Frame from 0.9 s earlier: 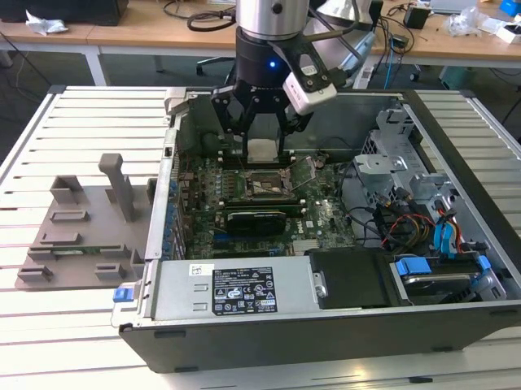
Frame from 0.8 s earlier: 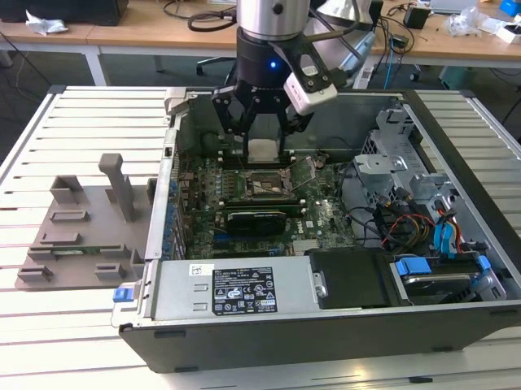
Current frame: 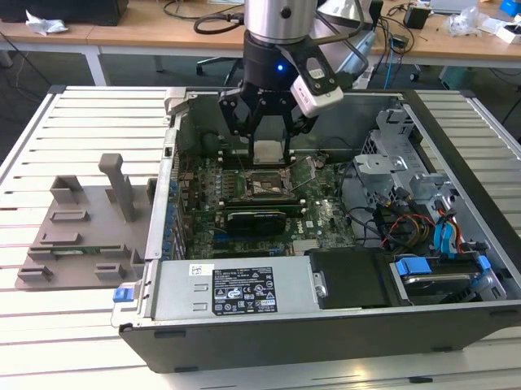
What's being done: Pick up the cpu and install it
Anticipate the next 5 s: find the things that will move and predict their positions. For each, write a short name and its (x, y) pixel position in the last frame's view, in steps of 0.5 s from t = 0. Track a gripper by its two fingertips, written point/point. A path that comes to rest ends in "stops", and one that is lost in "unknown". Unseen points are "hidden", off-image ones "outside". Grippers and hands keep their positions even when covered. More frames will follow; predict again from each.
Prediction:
silver square CPU: (268, 152) (271, 153) (274, 153) (276, 154) (278, 155) (280, 156) (280, 157) (279, 157) stops
gripper: (281, 155)/(253, 156) (285, 155)/(256, 156) (288, 156)/(260, 157) (290, 156)/(262, 157) (292, 158)/(264, 159) (294, 159)/(266, 160) (293, 159)/(266, 160) (293, 159)/(266, 160) (291, 160)/(265, 161) stops

